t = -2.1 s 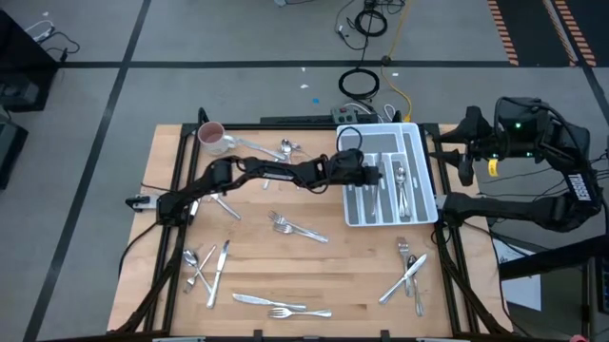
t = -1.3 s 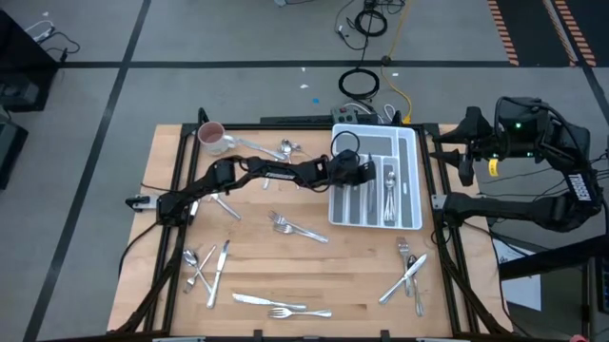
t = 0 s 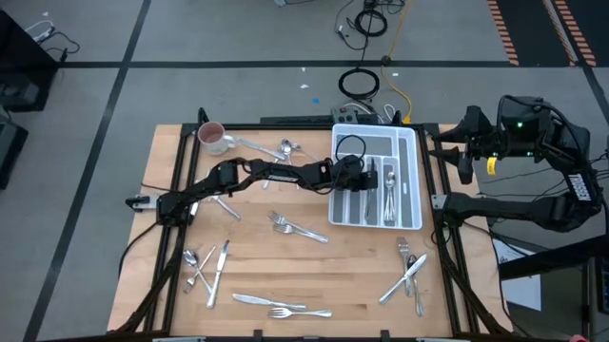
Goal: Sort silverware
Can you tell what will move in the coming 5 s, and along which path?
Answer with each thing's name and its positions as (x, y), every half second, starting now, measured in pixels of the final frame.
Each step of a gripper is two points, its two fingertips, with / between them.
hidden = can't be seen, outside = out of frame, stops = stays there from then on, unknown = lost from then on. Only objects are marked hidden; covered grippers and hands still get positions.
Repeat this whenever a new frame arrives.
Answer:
robot's left gripper: (375, 182)/(376, 182) (374, 183)/(378, 183) (372, 183)/(380, 183) (371, 180)/(379, 178) (384, 173)/(390, 170) (394, 148)/(396, 148) (315, 118)/(320, 130) (268, 121)/(269, 132) (266, 136)/(263, 147) (267, 147)/(264, 157) (268, 155)/(268, 156)
robot's right gripper: (426, 151)/(429, 139) (426, 151)/(429, 139) (426, 149)/(429, 137) (426, 149)/(428, 137) (426, 149)/(428, 136) (426, 149)/(428, 136) (426, 149)/(428, 136) (424, 144)/(427, 132) (420, 141)/(423, 129) (413, 138)/(417, 126) (412, 138)/(416, 127)

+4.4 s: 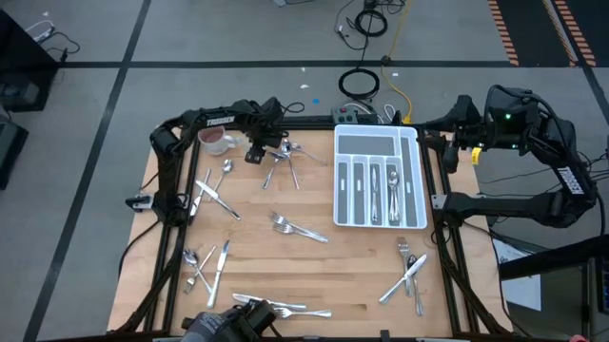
silver table knife: (261, 149) (261, 149) (263, 150) (273, 152) (298, 144) (322, 148) (349, 158) (368, 164) (375, 179) (376, 187) (375, 190)
robot's left gripper: (267, 145)/(263, 155) (269, 154)/(268, 155) (269, 153)/(269, 154) (278, 155)/(277, 156) (309, 141)/(308, 143) (331, 147)/(330, 149) (353, 161)/(351, 162) (376, 166)/(374, 167) (380, 184)/(378, 184) (378, 192)/(377, 193) (375, 195)/(374, 195)

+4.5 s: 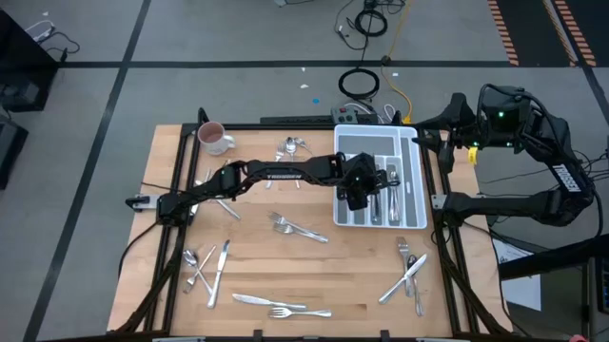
robot's left gripper: (378, 192)/(377, 193) (375, 195)/(374, 195) (378, 196)/(374, 197) (383, 194)/(377, 197) (341, 117)/(343, 124) (296, 178)/(295, 183) (294, 218)/(294, 222) (281, 233)/(281, 237) (301, 216)/(302, 226) (294, 212)/(295, 232) (292, 217)/(291, 237)

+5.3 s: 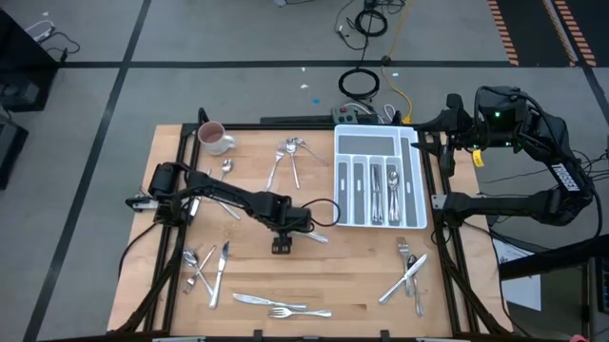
silver fork: (301, 233) (303, 229) (294, 226) (310, 192) (330, 153) (349, 116) (353, 114) (357, 112) (364, 110) (371, 113) (368, 140)
robot's left gripper: (289, 222)/(288, 239) (290, 225)/(290, 232) (296, 209)/(296, 217) (304, 149)/(306, 156) (298, 115)/(306, 119) (337, 103)/(346, 109) (353, 110)/(360, 117) (349, 106)/(357, 113) (344, 105)/(361, 120) (334, 118)/(353, 137) (313, 113)/(330, 129)
robot's right gripper: (411, 144)/(413, 130) (411, 144)/(413, 130) (410, 143)/(412, 129) (391, 155)/(394, 144) (368, 123)/(368, 115) (372, 114)/(373, 102) (371, 101)/(372, 88) (367, 93)/(367, 93) (371, 90)/(371, 89) (373, 95)/(373, 95) (364, 132)/(364, 132)

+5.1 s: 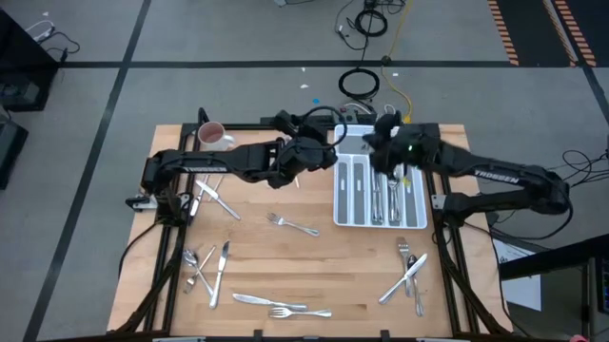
silver fork: (366, 146) (360, 180) (355, 196) (355, 198) stops
robot's left gripper: (310, 112)/(327, 127) (303, 115)/(319, 129) (302, 116)/(318, 130) (301, 116)/(318, 130) (301, 116)/(318, 130) (301, 116)/(317, 131) (302, 125)/(318, 137) (268, 140)/(284, 145) (274, 157)/(289, 160) (275, 163)/(289, 165) (280, 167)/(290, 168)
robot's right gripper: (362, 137)/(362, 137) (353, 179)/(353, 179) (348, 193)/(348, 193) (349, 191)/(349, 191) (352, 202)/(351, 199) (357, 207)/(353, 197) (361, 165)/(365, 154) (409, 133)/(418, 123) stops

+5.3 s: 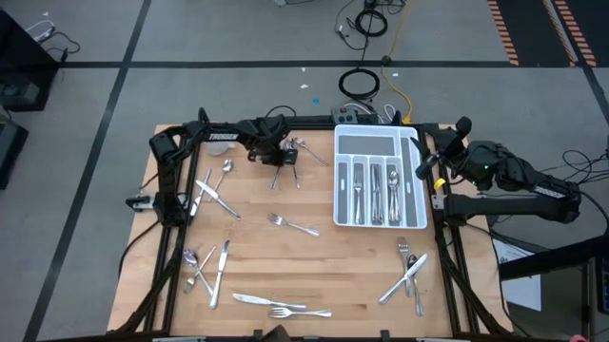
silver fork: (279, 166) (279, 165) (285, 160) (337, 155) (355, 171) (359, 178) (359, 184) (358, 188) (358, 191) (359, 195) (360, 197)
robot's left gripper: (282, 166)/(284, 167) (281, 165)/(282, 165) (289, 157)/(289, 157) (340, 150)/(340, 150) (358, 171)/(358, 171) (364, 176)/(364, 176) (360, 178)/(360, 178) (359, 185)/(359, 185) (357, 185)/(359, 184) (356, 184)/(360, 182) (365, 159)/(367, 157)

